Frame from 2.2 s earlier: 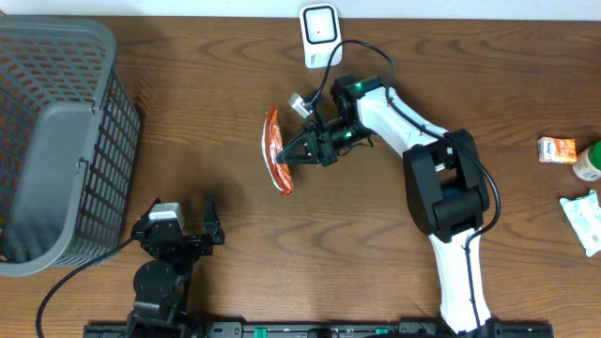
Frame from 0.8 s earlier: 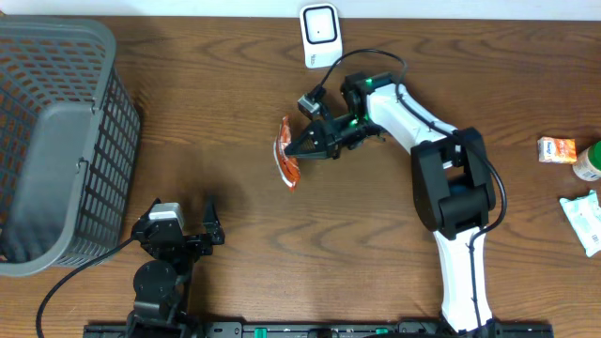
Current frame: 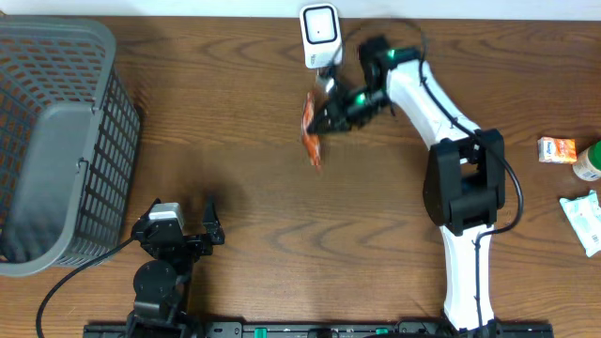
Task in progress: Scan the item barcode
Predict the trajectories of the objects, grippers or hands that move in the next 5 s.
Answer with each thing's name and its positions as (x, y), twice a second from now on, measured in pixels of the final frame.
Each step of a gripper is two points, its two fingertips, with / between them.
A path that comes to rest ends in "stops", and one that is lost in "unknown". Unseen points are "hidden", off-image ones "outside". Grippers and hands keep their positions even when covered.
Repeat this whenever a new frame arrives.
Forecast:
red-orange candy bar: (311, 131) (331, 54) (327, 17) (323, 7) hidden (339, 96) (344, 109) (347, 117) (362, 85) (389, 32) (329, 14)
robot's right gripper: (309, 126)/(309, 126) (328, 50)/(328, 50) (326, 17)/(326, 17) (323, 8)/(323, 8) (318, 15)/(318, 15) outside (309, 81)/(347, 67) (331, 130)/(365, 114) (370, 133)/(370, 133) (384, 44)/(384, 44) (319, 21)/(319, 21)

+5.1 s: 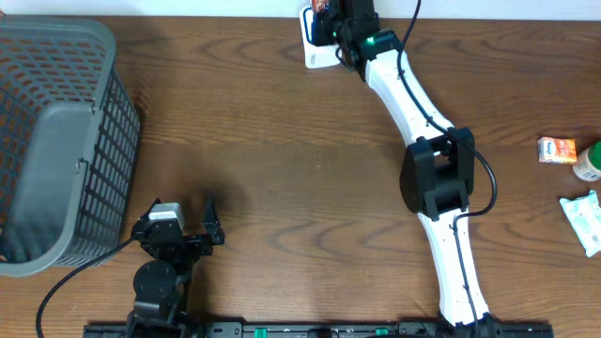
red-orange candy bar: (321, 11) (325, 10) (360, 46) (505, 93) (518, 135) (519, 155) stops
robot's right gripper: (319, 13)/(319, 13) (323, 16)/(323, 16) (360, 60)/(360, 60) (516, 97)/(516, 97) (533, 153)/(573, 179) (552, 103)/(599, 142) (587, 199)/outside outside outside (554, 257)/outside (475, 181)/(523, 196)

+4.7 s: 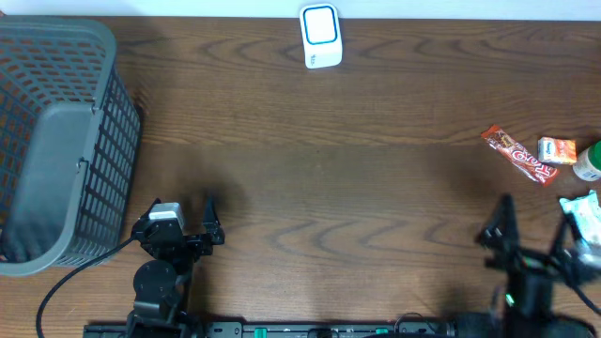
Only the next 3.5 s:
robot's right gripper: (508, 192)/(564, 209) (466, 184)/(511, 200) (460, 186)/(505, 200) stops

